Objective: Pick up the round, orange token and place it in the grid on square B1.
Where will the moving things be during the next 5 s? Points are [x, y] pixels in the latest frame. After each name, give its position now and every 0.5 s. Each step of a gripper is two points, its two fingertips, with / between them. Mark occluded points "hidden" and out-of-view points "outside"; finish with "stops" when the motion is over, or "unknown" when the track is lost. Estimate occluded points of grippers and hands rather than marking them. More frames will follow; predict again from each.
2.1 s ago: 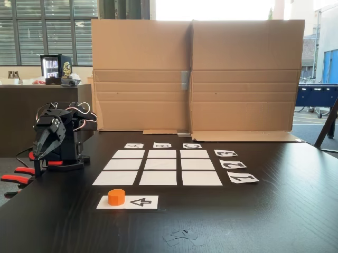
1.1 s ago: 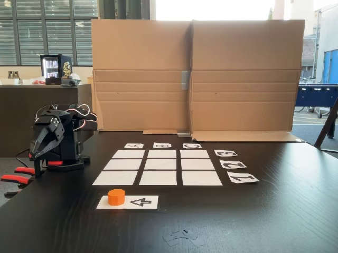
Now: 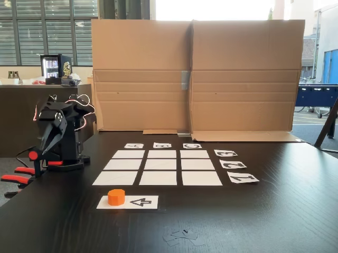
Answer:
black robot gripper: [42, 150]/[42, 149] [43, 142]/[35, 131] [41, 142]/[25, 113] [49, 145]/[37, 97] [80, 145]/[92, 104] [96, 164]/[116, 133] [106, 180]/[132, 152] [110, 188]/[140, 163] [106, 189]/[139, 168] [106, 196]/[138, 174] [105, 199]/[131, 197]

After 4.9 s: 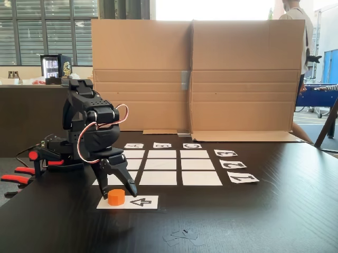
round orange token: [116, 197] [112, 196] [104, 175] [116, 131] [141, 110] [147, 136] [151, 158] [155, 169] [156, 173] [160, 176] [160, 176]
black robot gripper: [106, 199]/[135, 196] [105, 198]/[118, 201] [97, 179]/[110, 179] [108, 138]/[122, 131] [135, 117]/[149, 107] [141, 141]/[155, 135] [144, 162]/[158, 159] [148, 172]/[162, 171] [149, 176]/[164, 175] [149, 179]/[174, 174] [144, 166]/[169, 147]

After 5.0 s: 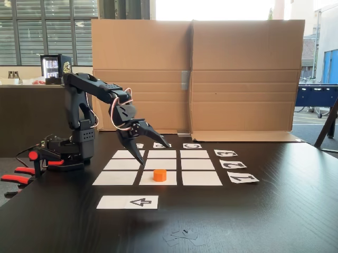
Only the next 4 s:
black robot gripper: [144, 166]/[169, 147] [107, 141]/[122, 112] [49, 127]/[52, 118] [32, 152]/[34, 150] [30, 160]/[32, 159] stops

